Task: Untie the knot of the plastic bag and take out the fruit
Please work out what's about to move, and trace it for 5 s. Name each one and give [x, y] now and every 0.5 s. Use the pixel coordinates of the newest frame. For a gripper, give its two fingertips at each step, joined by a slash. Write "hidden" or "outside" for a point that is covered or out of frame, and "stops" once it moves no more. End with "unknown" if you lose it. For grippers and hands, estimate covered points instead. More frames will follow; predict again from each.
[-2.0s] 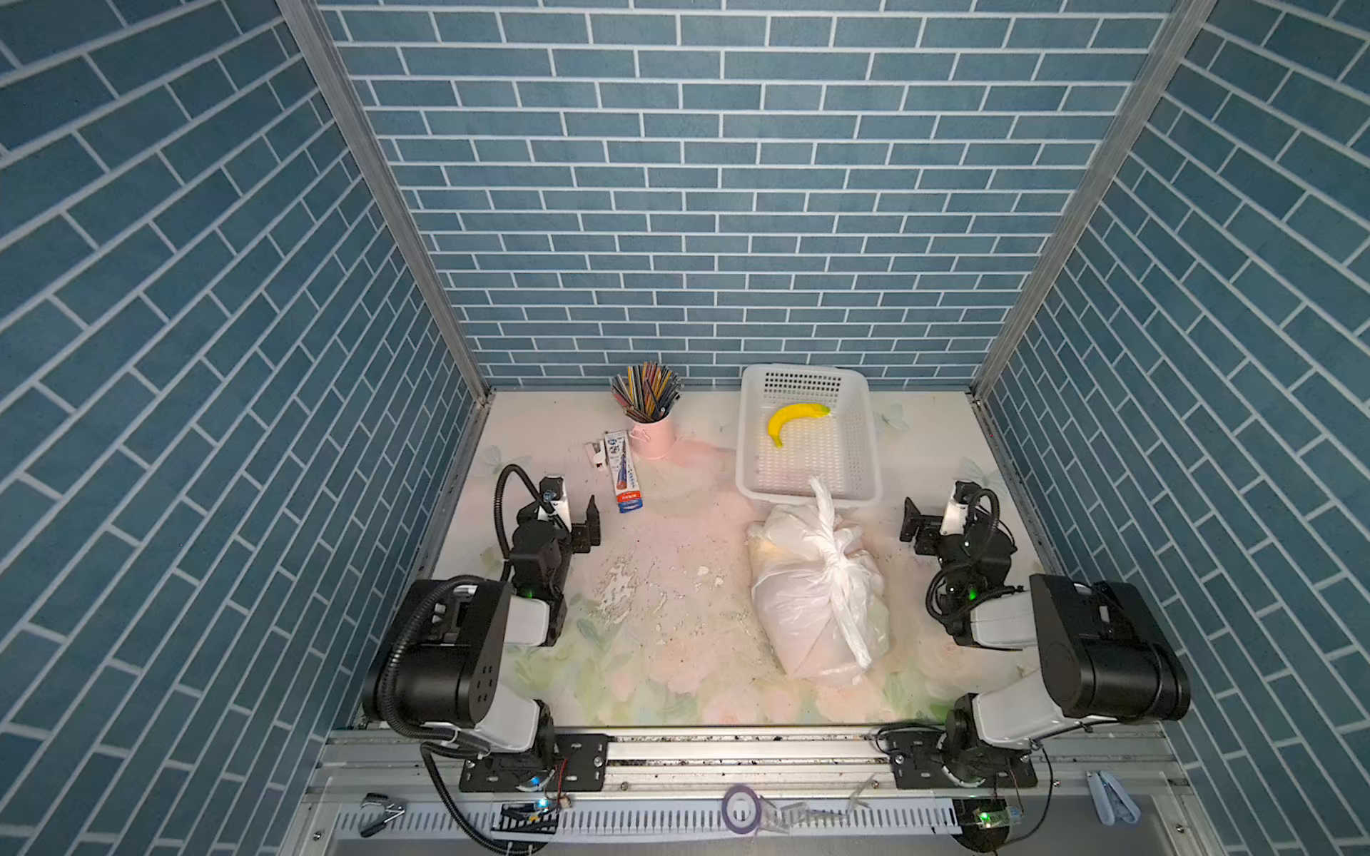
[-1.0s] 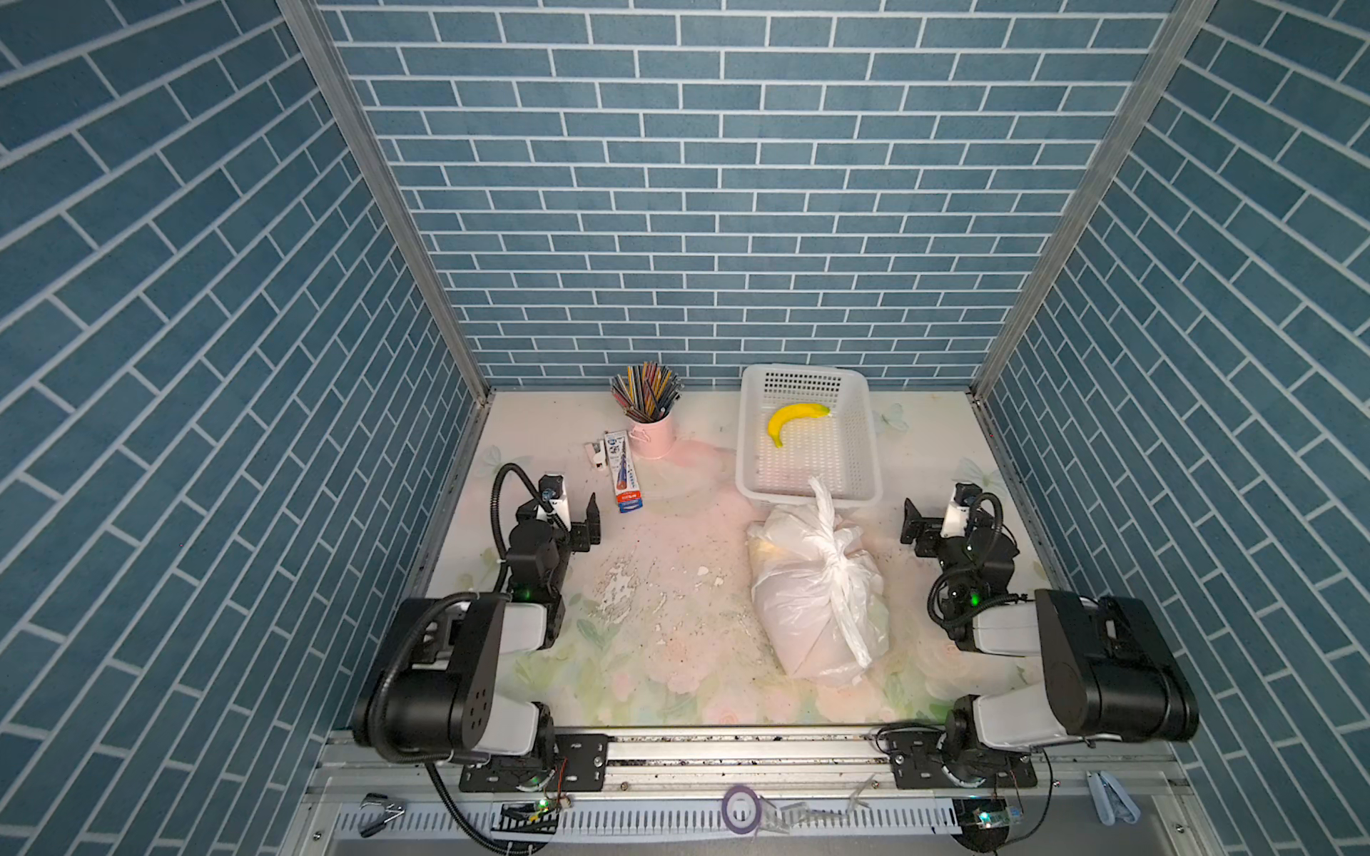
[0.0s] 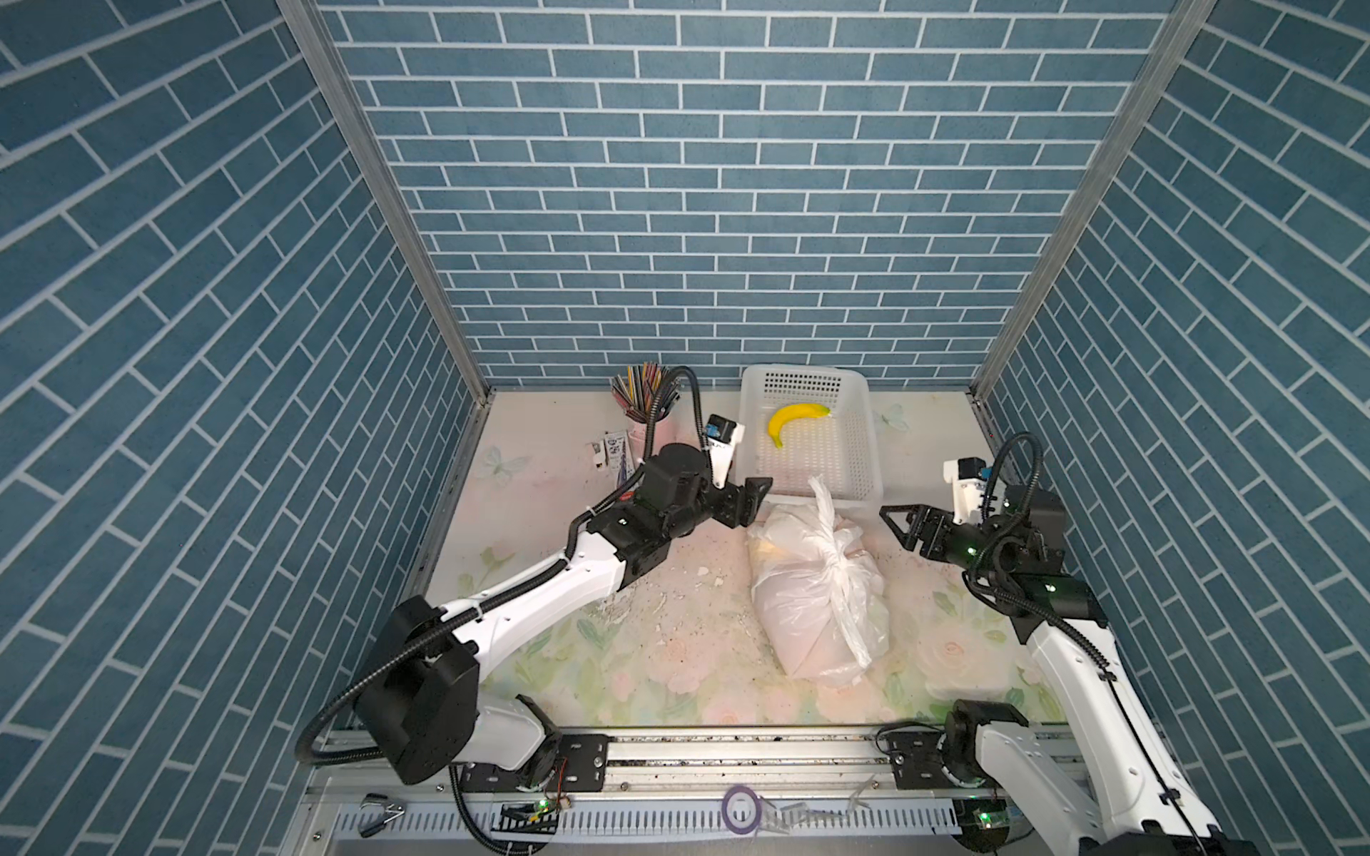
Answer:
robot's left gripper: [734, 464]/[771, 482] [796, 524]/[824, 547] [810, 560]/[831, 580] [817, 576]/[819, 578] [806, 568]/[807, 568] [786, 556]/[787, 557] [762, 539]/[774, 547] [773, 498]/[797, 515] [781, 516]/[804, 535] [791, 537]/[792, 537] [790, 530]/[791, 531]
robot's right gripper: [881, 510]/[906, 516] [848, 553]/[863, 557] [841, 576]/[850, 579] [836, 581]/[845, 585] [842, 574]/[843, 574] [854, 568]/[855, 568] [864, 565]/[866, 566] [851, 541]/[871, 546] [844, 545]/[852, 547] [848, 538]/[848, 538] [826, 541]/[845, 547]

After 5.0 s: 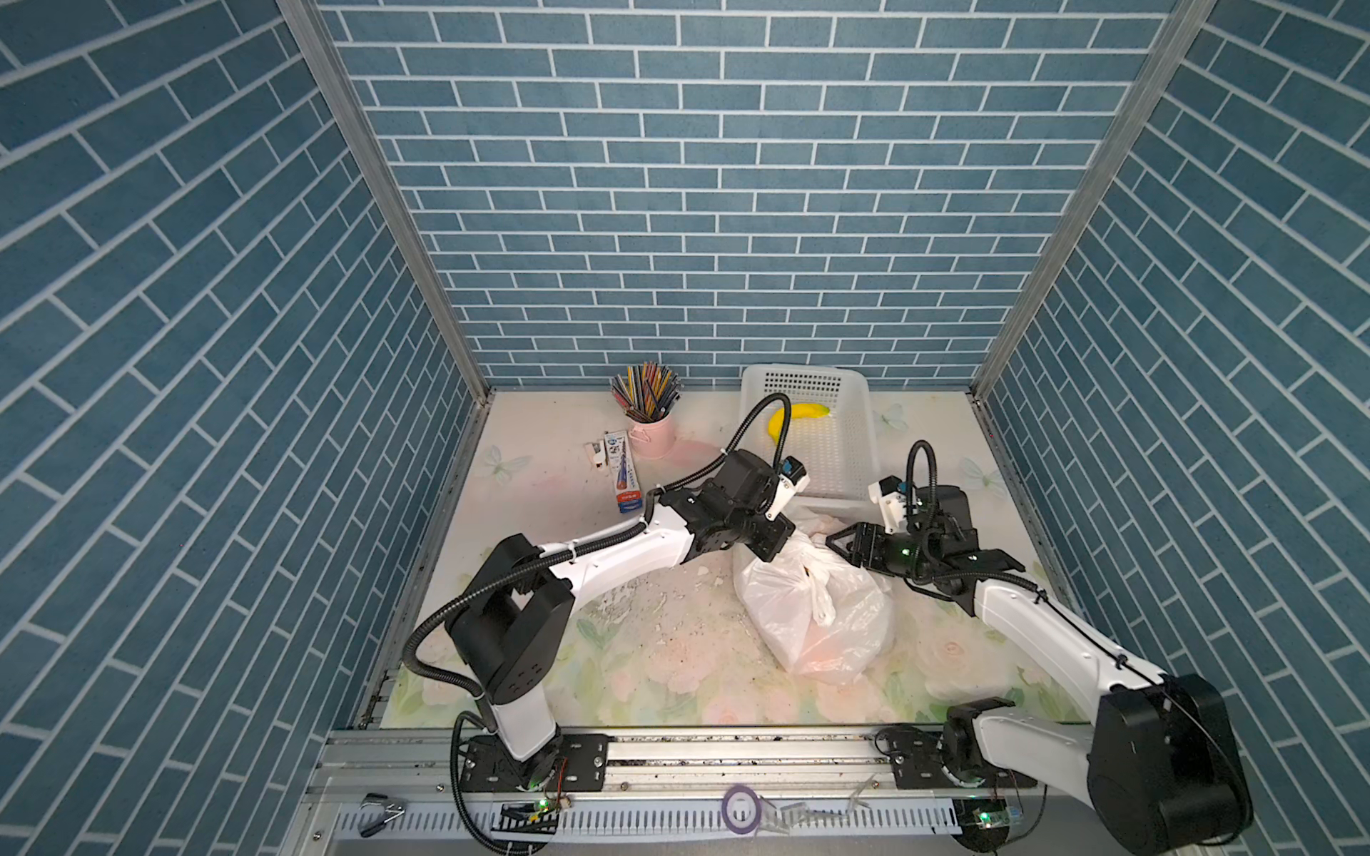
white plastic bag: [814, 593] [812, 593] [813, 588] [812, 584] [809, 580] [807, 586] [805, 591] [803, 587] [794, 575] [777, 556] [779, 556]
robot's left gripper: [790, 530]/[791, 531] [786, 532]/[787, 532] [760, 514]/[760, 514] [735, 502]/[736, 503] [725, 484]/[746, 494] [771, 473]/[799, 496] [760, 507]/[782, 528] [772, 520]/[775, 523] [742, 490]/[744, 491] [724, 480]/[728, 482] [732, 477]/[735, 478]
robot's right gripper: [826, 541]/[845, 547] [828, 548]/[829, 549] [846, 532]/[847, 533] [868, 535]/[869, 535] [869, 525]/[888, 529] [841, 541]/[864, 542] [829, 562]/[845, 563] [840, 556]/[841, 556] [870, 548]/[871, 548] [877, 541]/[896, 545] [795, 479]/[816, 468]

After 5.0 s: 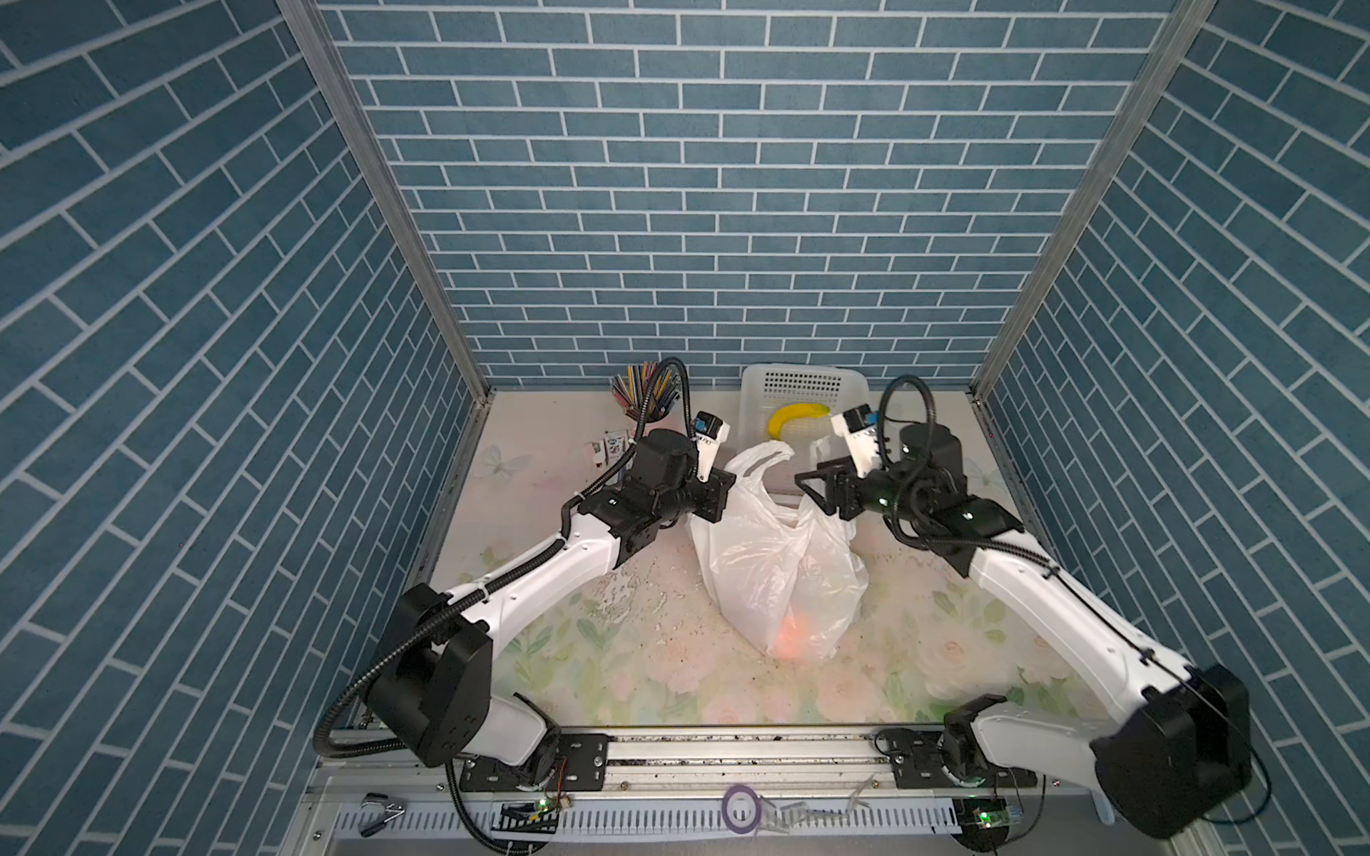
white plastic bag: [779, 556] [779, 556] [778, 558] [778, 557] [794, 557] [810, 562] [814, 567] [816, 569] [798, 567] [774, 563] [770, 565]
robot's left gripper: [732, 477]/[735, 478] [732, 480]/[735, 481] [734, 481]/[737, 482] [728, 480]/[735, 483] [722, 474]/[737, 481] [757, 479]/[781, 489] [773, 510]/[821, 523] [742, 506]/[792, 523] [672, 506]/[702, 510] [634, 481]/[676, 486] [719, 441]/[756, 472]
robot's right gripper: [796, 479]/[817, 468] [761, 505]/[781, 489] [745, 533]/[762, 511] [762, 514]/[762, 514] [803, 495]/[804, 495] [838, 480]/[839, 480] [842, 479]/[843, 479] [858, 480]/[860, 480] [876, 483]/[877, 483] [866, 485]/[867, 485] [847, 485]/[848, 485]

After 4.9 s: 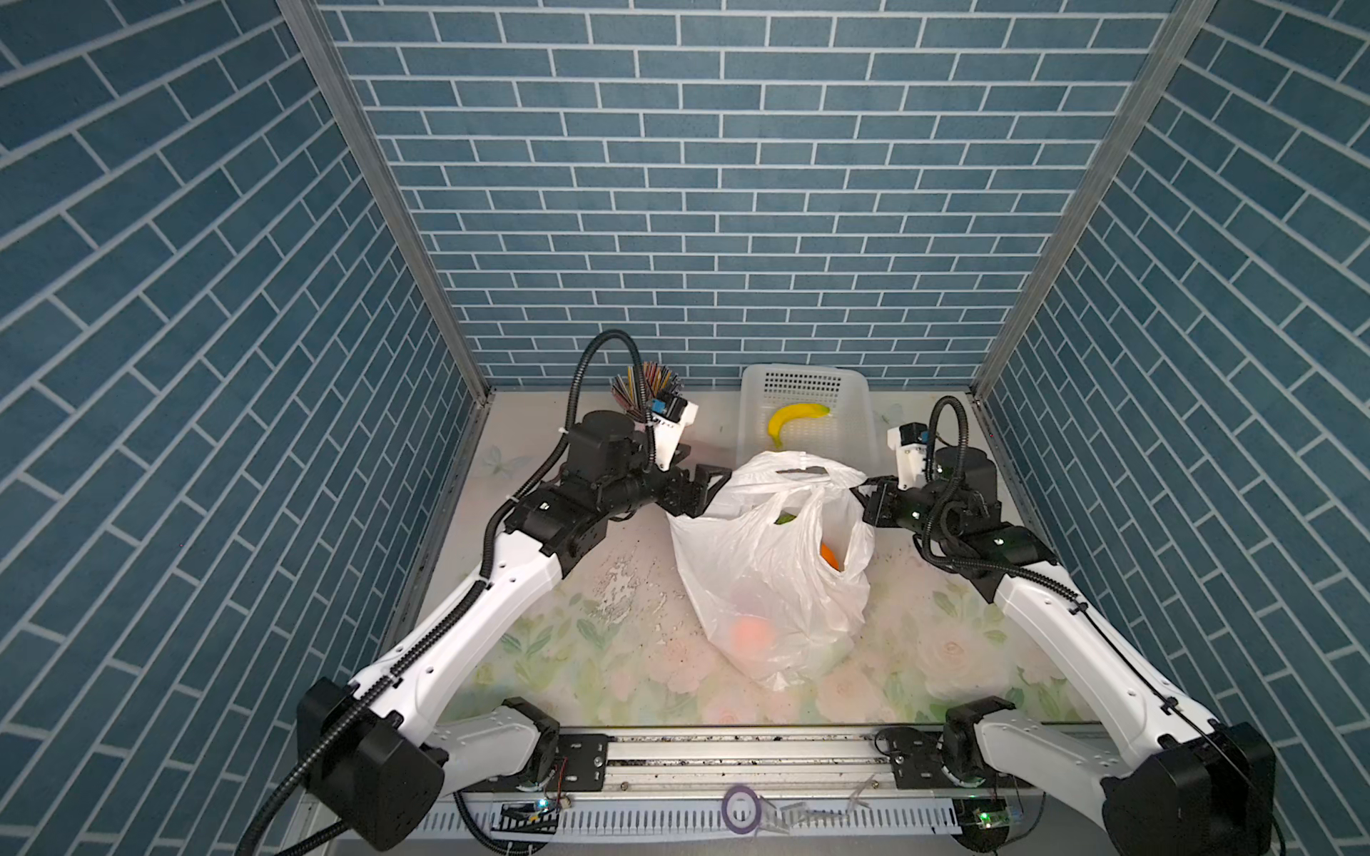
robot's left gripper: [692, 450]/[730, 474] [775, 439]/[807, 477] [795, 460]/[805, 469] [803, 450]/[804, 451] [805, 447]/[806, 447] [806, 431]/[806, 431] [809, 441]/[810, 441] [778, 414]/[811, 427] [753, 422]/[786, 434] [766, 506]/[785, 512] [768, 571]/[791, 581]
robot's right gripper: [851, 484]/[852, 485] [842, 472]/[843, 472] [835, 463]/[838, 463] [825, 497]/[855, 489] [791, 514]/[820, 502] [764, 560]/[766, 559] [738, 642]/[738, 641] [754, 624]/[775, 597] [787, 528]/[821, 516] [799, 528]/[816, 528] [807, 534]/[808, 534]

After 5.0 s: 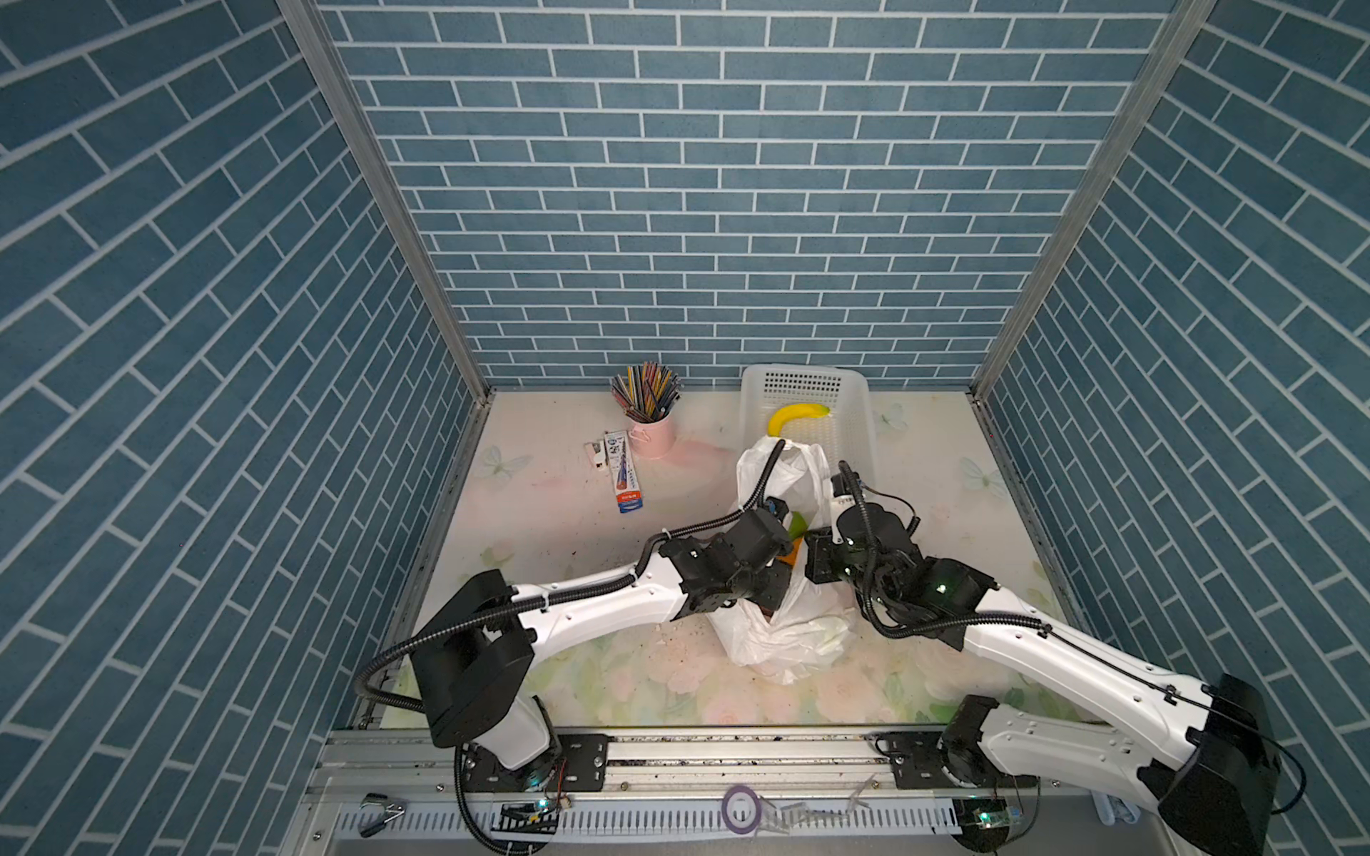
robot's left gripper: [768, 571]/[791, 581] [763, 611]/[798, 631] [747, 572]/[791, 585] [745, 546]/[792, 546] [729, 535]/[773, 536] [730, 544]/[767, 548] [735, 548]/[769, 552] [735, 545]/[770, 549] [739, 547]/[773, 555] [752, 532]/[784, 548] [760, 522]/[789, 546]
robot's right gripper: [807, 534]/[808, 534] [820, 534]/[824, 534] [817, 597]/[824, 596] [807, 589]/[823, 585] [801, 576]/[823, 571] [797, 574]/[824, 568] [790, 562]/[832, 552] [784, 556]/[823, 545] [805, 525]/[830, 523] [808, 508]/[836, 508] [809, 516]/[839, 516]

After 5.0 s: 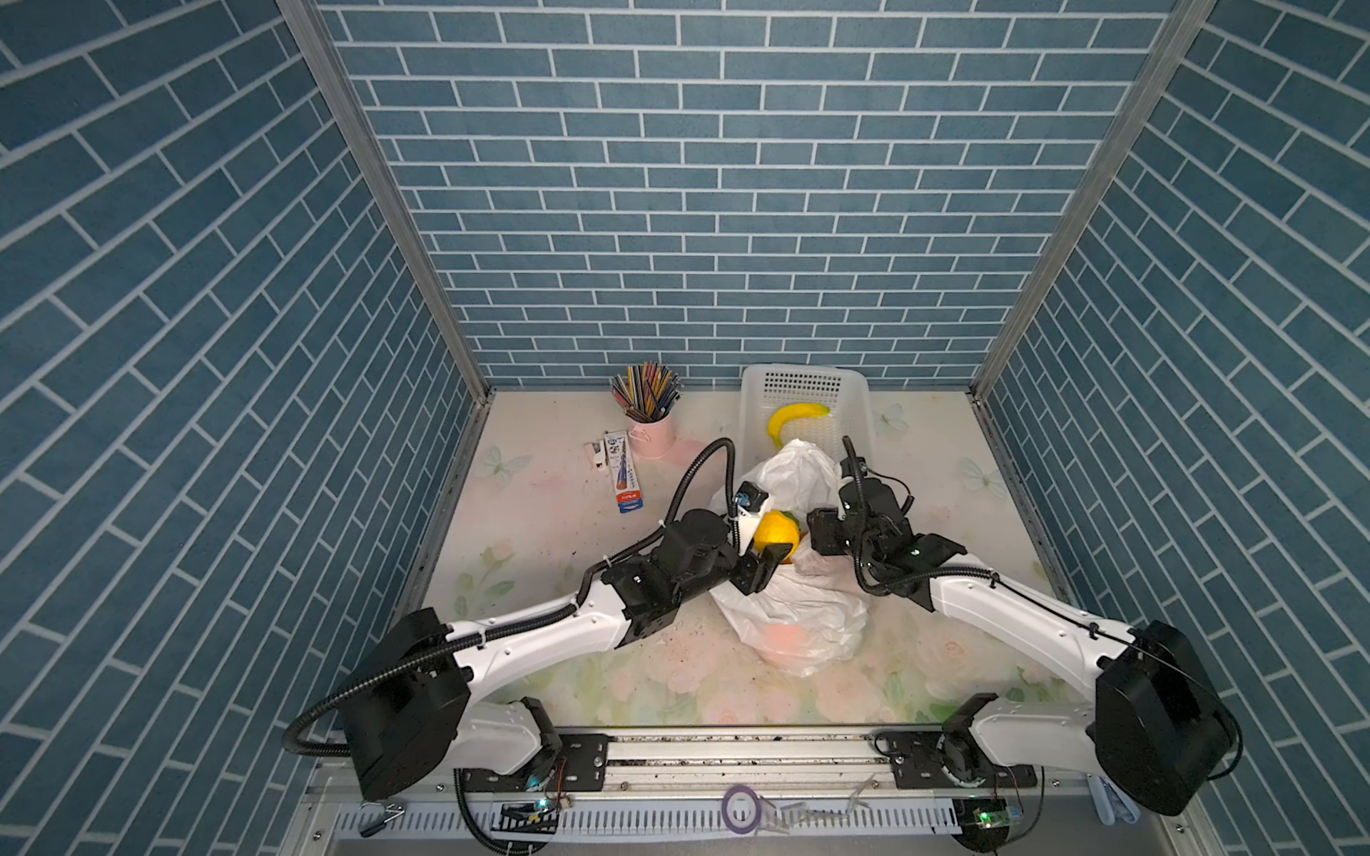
round yellow fruit: [775, 535] [779, 531] [783, 529] [784, 529] [781, 529] [787, 535] [818, 487] [833, 441] [832, 428] stops
robot's left gripper: [760, 522]/[789, 546] [763, 515]/[792, 543] [770, 515]/[796, 544] [771, 513]/[798, 544] [769, 514]/[796, 544] [757, 506]/[792, 542] [741, 478]/[785, 507] [739, 474]/[787, 499] [739, 477]/[788, 496] stops
robot's right gripper: [809, 516]/[839, 516] [812, 503]/[848, 504] [803, 508]/[828, 507] [779, 515]/[800, 519] [775, 521]/[788, 525] [783, 523]/[797, 528] [814, 488]/[839, 489] [817, 428]/[849, 426] [823, 417]/[850, 421] [810, 413]/[835, 417] [804, 406]/[841, 411]

